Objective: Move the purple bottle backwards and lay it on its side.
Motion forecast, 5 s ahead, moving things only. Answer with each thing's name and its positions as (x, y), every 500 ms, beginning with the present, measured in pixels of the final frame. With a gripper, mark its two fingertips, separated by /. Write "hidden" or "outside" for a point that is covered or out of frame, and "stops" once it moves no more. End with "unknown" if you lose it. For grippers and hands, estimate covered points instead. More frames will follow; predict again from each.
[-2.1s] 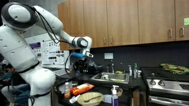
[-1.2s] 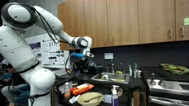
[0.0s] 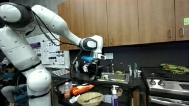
gripper: (96, 81)/(91, 77) (101, 86)/(96, 83) (101, 89)/(96, 86) (102, 88)/(97, 86) (107, 85)/(99, 85) (113, 84)/(102, 85) (115, 84)/(105, 87) (117, 88)/(106, 91) (119, 92)/(107, 95) (121, 95)/(109, 98) (121, 96)/(109, 99)

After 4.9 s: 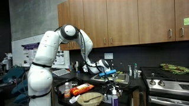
purple pump bottle: (115, 99) (113, 99) (112, 99) (111, 96) (109, 90) (105, 82) (101, 74) (100, 75) (100, 77) (99, 79) (101, 82)
gripper: (121, 96)/(109, 99) (119, 98)/(107, 100) (116, 101)/(109, 102) (115, 100)/(108, 101) (111, 89)/(105, 90) (104, 79)/(99, 80) (99, 75)/(96, 75) (96, 75)/(94, 74) (95, 78)/(96, 77) (95, 80)/(97, 79) (96, 83)/(98, 82)

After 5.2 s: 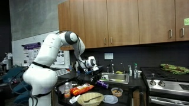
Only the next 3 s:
purple pump bottle: (102, 84) (102, 86) (102, 87) stops
gripper: (97, 84)/(99, 83) (98, 87)/(100, 85) (99, 87)/(100, 85) (100, 87)/(102, 84) (100, 82)/(102, 79) (99, 76)/(99, 74) (98, 73)/(95, 72)

